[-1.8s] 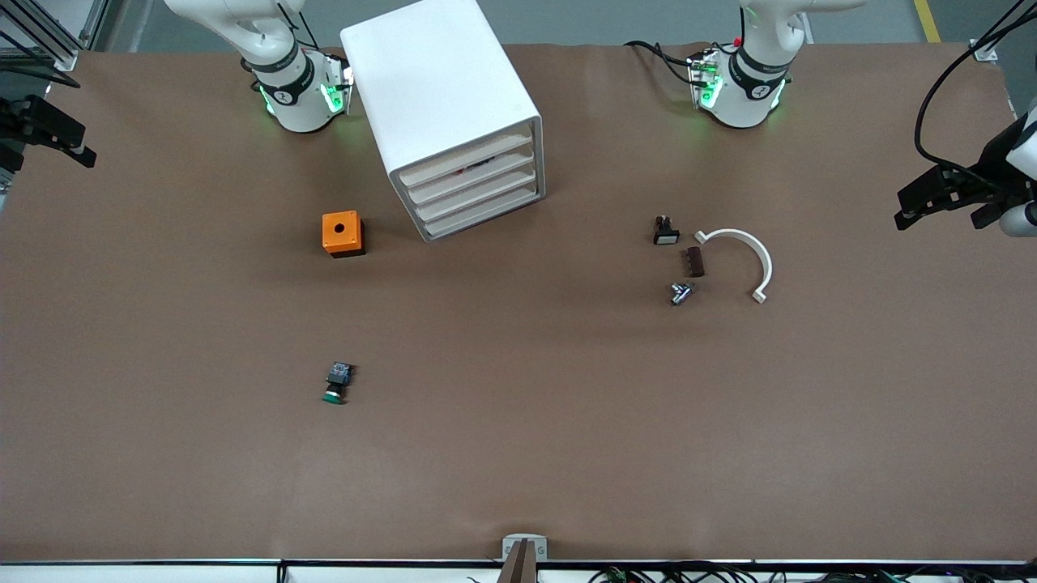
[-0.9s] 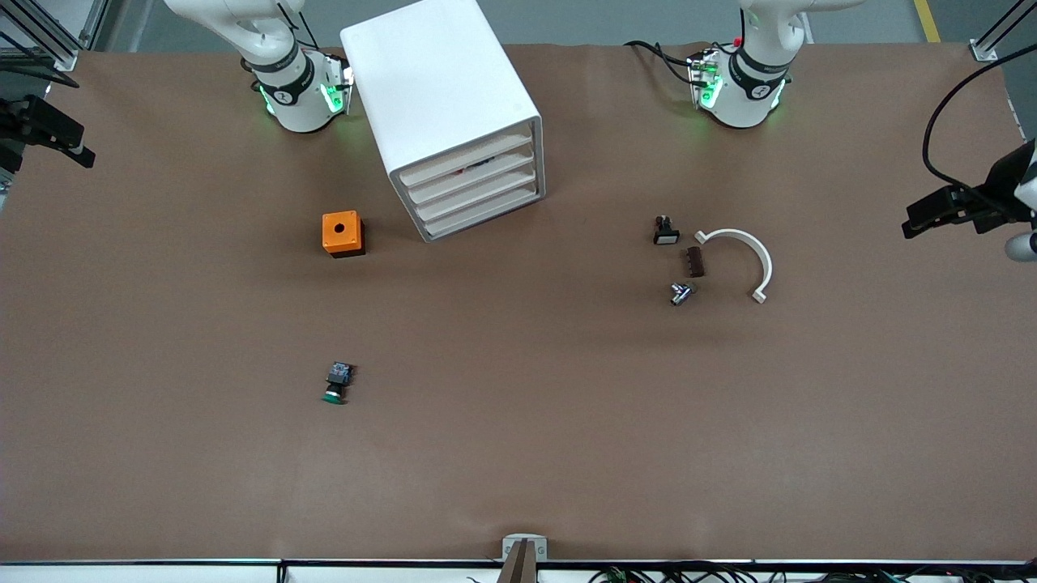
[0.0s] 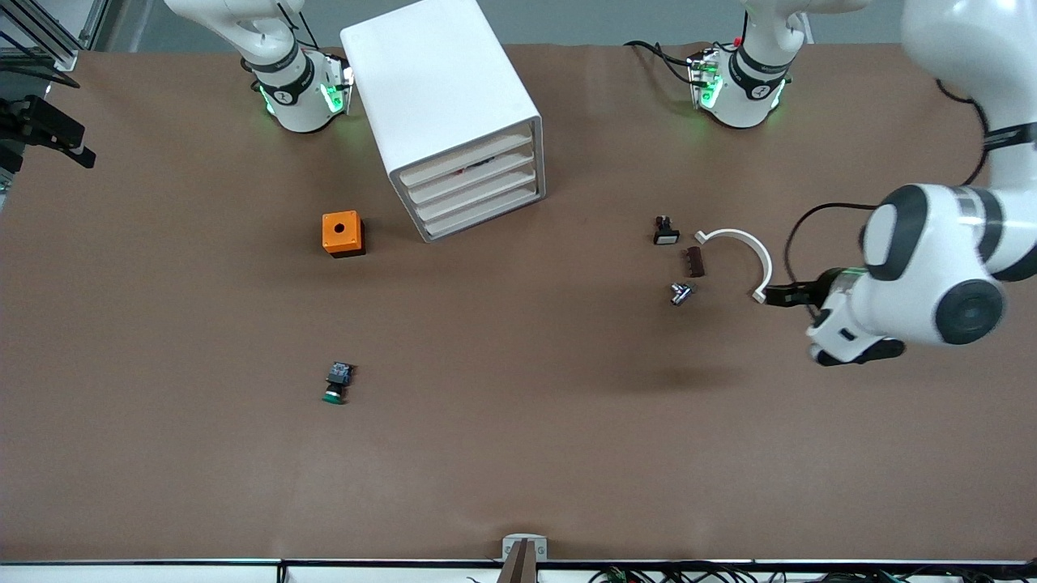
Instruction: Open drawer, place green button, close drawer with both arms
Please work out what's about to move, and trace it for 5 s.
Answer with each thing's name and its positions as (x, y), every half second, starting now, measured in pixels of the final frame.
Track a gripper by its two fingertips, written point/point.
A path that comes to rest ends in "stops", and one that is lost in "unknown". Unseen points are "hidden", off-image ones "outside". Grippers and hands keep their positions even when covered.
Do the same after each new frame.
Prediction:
white drawer: (459, 167) (459, 167) (459, 167) (459, 167) (459, 167) (459, 167) (463, 173) (466, 179) (471, 187) (481, 208) (484, 215)
robot's left gripper: (769, 291)/(819, 283) (639, 297)/(672, 264) (569, 283)/(580, 240) (534, 247)/(536, 212) (517, 216)/(517, 188) (506, 192)/(506, 175) (502, 176)/(501, 170) (504, 179)/(504, 176) (524, 212)/(524, 209) (542, 237)/(541, 232) (543, 256)/(545, 232)
robot's right gripper: (22, 165)/(91, 162) (23, 166)/(91, 162) (21, 165)/(90, 162) (20, 177)/(87, 176) (75, 264)/(135, 263) (176, 332)/(226, 339) (258, 367)/(302, 377) (310, 367)/(349, 380) (319, 366)/(357, 380) (334, 370)/(353, 377) (331, 364)/(348, 370)

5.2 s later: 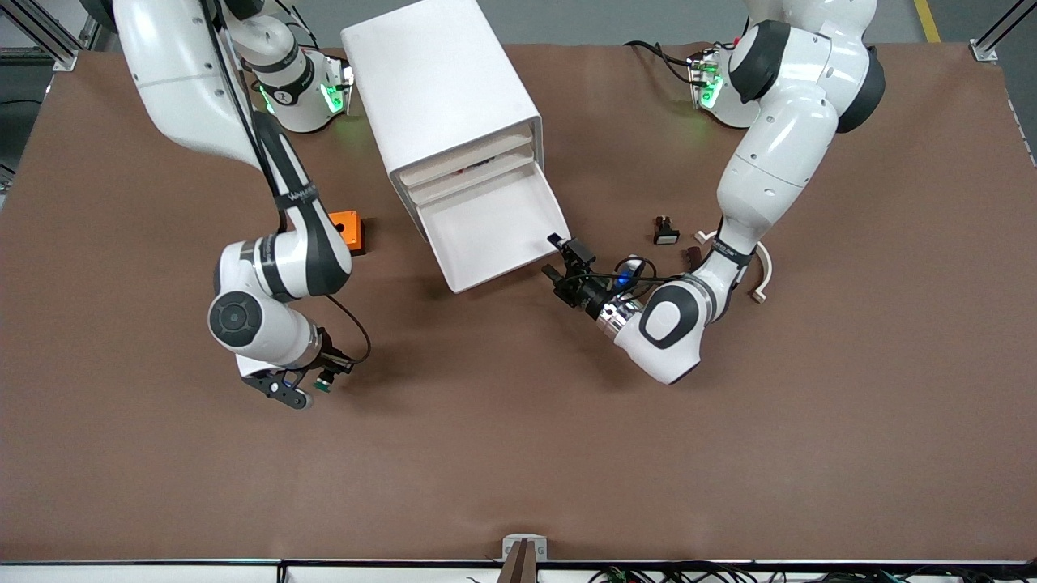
green push button: (329, 374) (382, 322) (448, 272) (491, 243) (502, 236) (502, 236) (502, 236) (501, 235) (499, 233) (496, 230) hidden
white drawer: (484, 215) (484, 215) (484, 215) (484, 215) (484, 215) (484, 215) (484, 215) (483, 214) (482, 211) (480, 208) (473, 195)
robot's left gripper: (543, 266)/(549, 237) (543, 297)/(562, 258) (557, 327)/(581, 287) (571, 360)/(599, 325) (551, 363)/(585, 335) (548, 359)/(584, 333) (548, 358)/(584, 332) (530, 331)/(567, 310) (509, 299)/(549, 284) (494, 282)/(533, 268) (479, 262)/(518, 247)
robot's right gripper: (328, 355)/(345, 363) (389, 301)/(404, 314) (467, 250)/(480, 265) (503, 228)/(514, 243) (510, 222)/(520, 237) (506, 220)/(521, 244) (474, 232)/(501, 267) (364, 250)/(408, 278) (205, 254)/(260, 266) (112, 250)/(169, 252) (65, 244)/(129, 247)

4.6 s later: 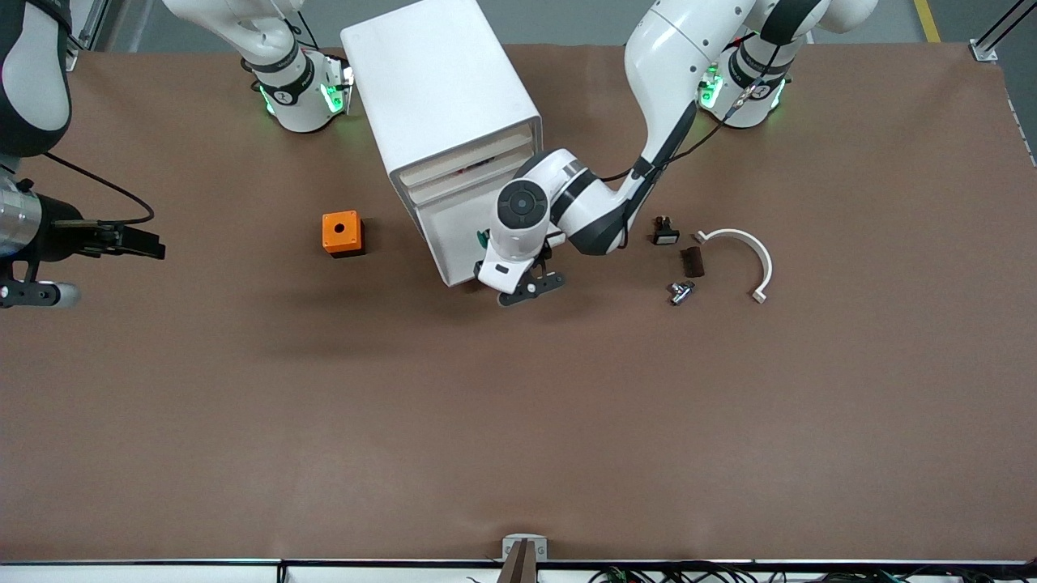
white drawer: (480, 207) (472, 192) (464, 177) (459, 168) stops
robot's left gripper: (490, 278)/(530, 264) (477, 258)/(515, 243) (466, 237)/(502, 218) (461, 224)/(494, 203) (459, 222)/(492, 200) (467, 254)/(500, 228) (557, 306)/(592, 271) (685, 281)/(727, 250) (830, 251)/(883, 235) (859, 240)/(918, 231) (867, 219)/(925, 215)
robot's right gripper: (103, 250)/(162, 252) (60, 244)/(125, 246) (55, 244)/(120, 247) (39, 241)/(107, 244) (40, 204)/(109, 210) (33, 166)/(100, 172) (22, 148)/(89, 155) (16, 161)/(85, 165) stops

